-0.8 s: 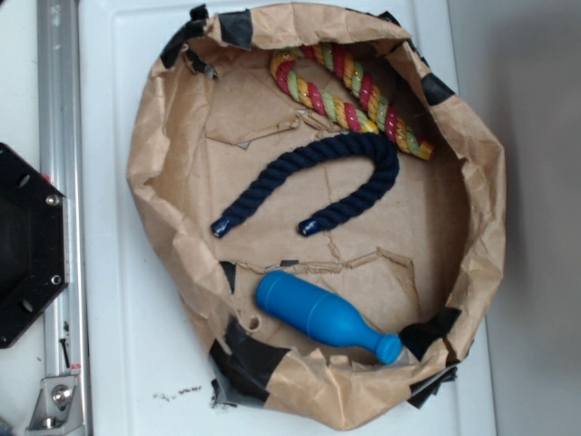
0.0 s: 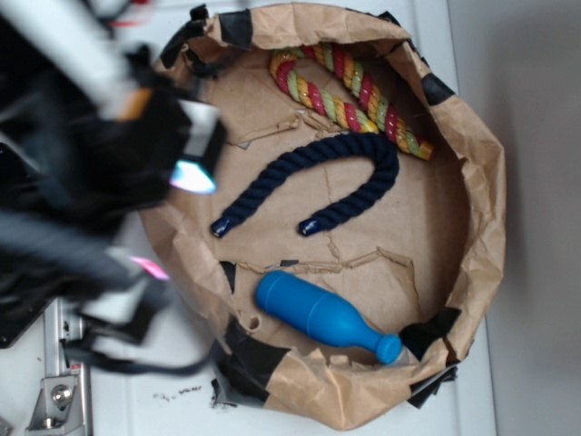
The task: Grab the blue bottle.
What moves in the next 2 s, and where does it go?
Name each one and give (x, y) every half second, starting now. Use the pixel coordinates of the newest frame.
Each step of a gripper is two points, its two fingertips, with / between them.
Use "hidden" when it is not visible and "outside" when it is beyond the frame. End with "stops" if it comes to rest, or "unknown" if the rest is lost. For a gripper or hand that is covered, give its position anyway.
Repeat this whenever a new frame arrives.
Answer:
blue bottle: (323, 316) (320, 317) (311, 320) (296, 268) (278, 178)
black robot gripper: (200, 180)/(156, 271) (319, 228)/(288, 297) (323, 282)/(302, 330) (312, 244)/(301, 289) (297, 149)/(295, 201)

